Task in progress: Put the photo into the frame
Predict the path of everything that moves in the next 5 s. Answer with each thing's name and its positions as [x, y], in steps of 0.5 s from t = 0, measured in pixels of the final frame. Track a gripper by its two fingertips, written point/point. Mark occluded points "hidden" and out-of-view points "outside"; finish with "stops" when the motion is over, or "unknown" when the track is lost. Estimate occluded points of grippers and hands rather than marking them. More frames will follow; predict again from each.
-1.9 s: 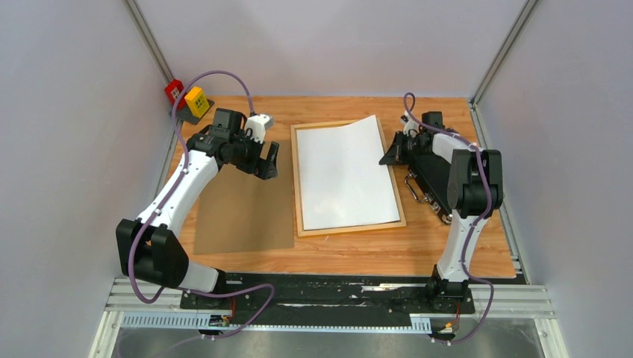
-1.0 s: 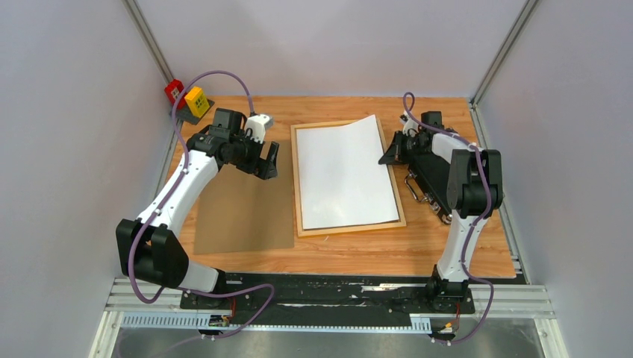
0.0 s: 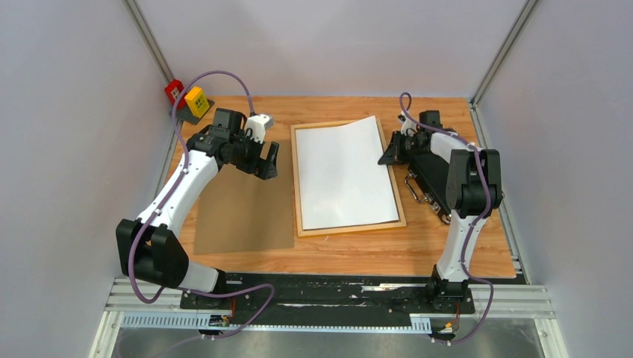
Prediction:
robot's right gripper: [380, 162]/[381, 163] [376, 164]/[379, 164] [374, 163]/[381, 165] [375, 161]/[384, 163] [378, 153]/[388, 154] [359, 166]/[368, 164] [345, 166]/[353, 163] [346, 166]/[354, 163] [347, 165]/[355, 162] [349, 166]/[357, 163] [353, 167]/[361, 164]

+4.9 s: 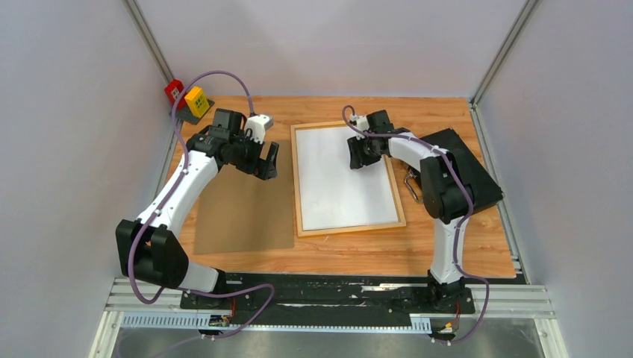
robot's left gripper: [254, 165]/[276, 175] [254, 165]/[276, 175] [254, 165]/[276, 175] [248, 164]/[272, 174] [232, 164]/[256, 173] [189, 181]/[215, 181] [188, 197]/[211, 193] [196, 201]/[216, 195] stops
robot's right gripper: [352, 167]/[361, 164] [353, 166]/[361, 164] [351, 167]/[362, 163] [348, 158]/[360, 153] [321, 154]/[338, 143] [285, 169]/[301, 159] [274, 181]/[290, 175] [275, 184]/[292, 181] [278, 180]/[299, 176] [274, 179]/[294, 176] [271, 180]/[290, 179]

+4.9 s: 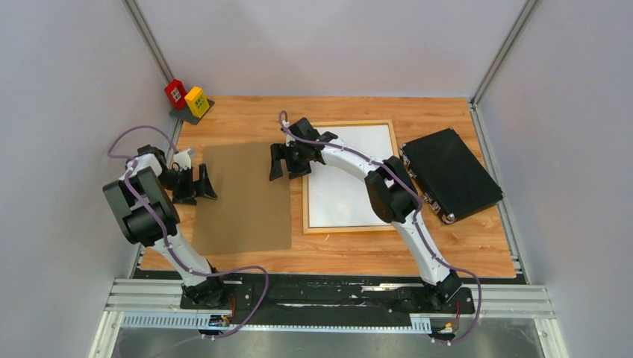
brown backing board: [244, 196] [243, 196] [242, 196] [243, 195] [244, 188] [245, 181] [252, 171] [259, 167] [262, 168] [266, 168] [274, 167]
robot's left gripper: [198, 203]/[217, 198] [192, 203]/[213, 198] [189, 200]/[211, 195] [197, 199]/[218, 195] [202, 201]/[221, 197] [201, 170]/[221, 171] [217, 151]/[236, 160] [239, 154]/[253, 166] [249, 160]/[262, 169] [249, 157]/[265, 165] [266, 156]/[280, 165]
robot's right gripper: [271, 180]/[290, 178] [271, 181]/[289, 179] [271, 183]/[289, 179] [271, 183]/[289, 180] [274, 181]/[292, 178] [274, 180]/[292, 177] [274, 182]/[290, 179] [277, 186]/[288, 183] [284, 187]/[293, 185] [287, 159]/[296, 157] [280, 146]/[287, 149]

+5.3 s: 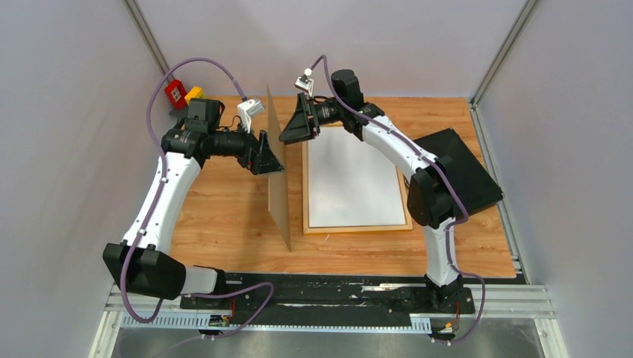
brown backing board: [279, 166] [283, 166] [285, 167] [288, 168] [293, 169] [297, 170] [301, 170] [311, 171] [316, 179] [318, 188] [332, 165]
robot's left gripper: [272, 157]/[285, 168] [279, 159]/[291, 171] [282, 160]/[292, 173] [285, 164]/[294, 178] [289, 162]/[296, 178] [297, 160]/[303, 177] [298, 161]/[306, 177] [297, 158]/[306, 175] [289, 153]/[300, 173] [275, 164]/[290, 184] [254, 159]/[273, 175]
robot's right gripper: [279, 138]/[284, 142] [274, 135]/[281, 139] [272, 137]/[283, 142] [274, 133]/[287, 136] [275, 133]/[289, 136] [280, 135]/[295, 135] [286, 137]/[304, 135] [293, 140]/[312, 137] [303, 148]/[318, 144] [318, 158]/[319, 158] [343, 135]/[344, 135]

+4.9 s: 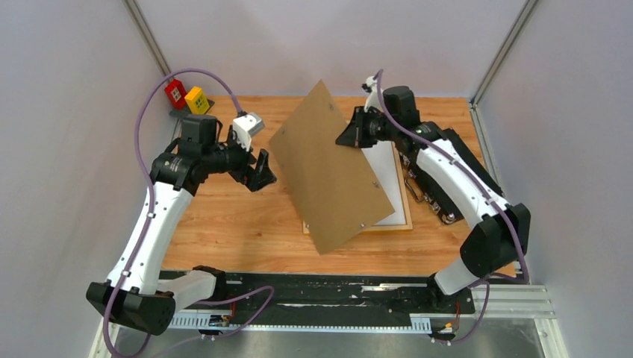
brown backing board: [329, 168] [350, 144] [363, 131] [364, 134] [365, 137] [364, 137] [363, 138] [363, 138] [363, 141] [360, 155] [341, 155]
robot's left gripper: [257, 161]/[276, 178] [260, 145]/[279, 156] [284, 132]/[295, 137] [308, 133]/[314, 136] [317, 137]/[319, 138] [316, 135]/[317, 134] [316, 133]/[316, 132] [316, 132]/[316, 132] [319, 134]/[319, 134] [316, 146]/[316, 146] [295, 144]/[295, 144]
robot's right gripper: [338, 141]/[338, 141] [381, 109]/[382, 109] [398, 104]/[398, 104] [401, 110]/[401, 110] [402, 113]/[402, 114] [401, 118]/[402, 118] [399, 119]/[400, 119] [399, 119]/[399, 119] [399, 121]/[401, 124] [398, 121]/[404, 128] [403, 120]/[415, 122]

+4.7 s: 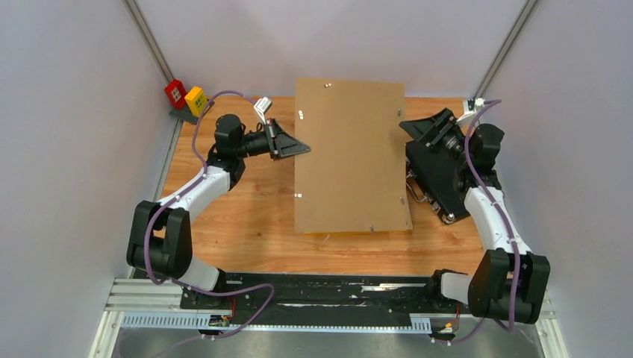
brown backing board: [351, 156] [331, 153] [331, 153] [331, 152] [331, 153] [331, 154] [331, 153] [330, 153] [330, 154] [335, 158] [350, 163]
robot's left gripper: [308, 147]/[308, 147] [295, 146]/[295, 146] [296, 145]/[296, 145] [296, 145]/[296, 145] [297, 146]/[297, 146] [296, 145]/[296, 145] [296, 145]/[296, 145] [296, 145]/[296, 145] [295, 145]/[295, 145] [299, 148]/[299, 148] [315, 151]/[315, 151]
robot's right gripper: [401, 122]/[409, 130] [388, 140]/[402, 134] [357, 207]/[368, 191] [360, 218]/[370, 202] [358, 219]/[367, 203] [356, 221]/[365, 205] [358, 215]/[367, 200] [365, 210]/[374, 196] [374, 201]/[386, 188] [395, 178]/[410, 173] [402, 175]/[416, 172]

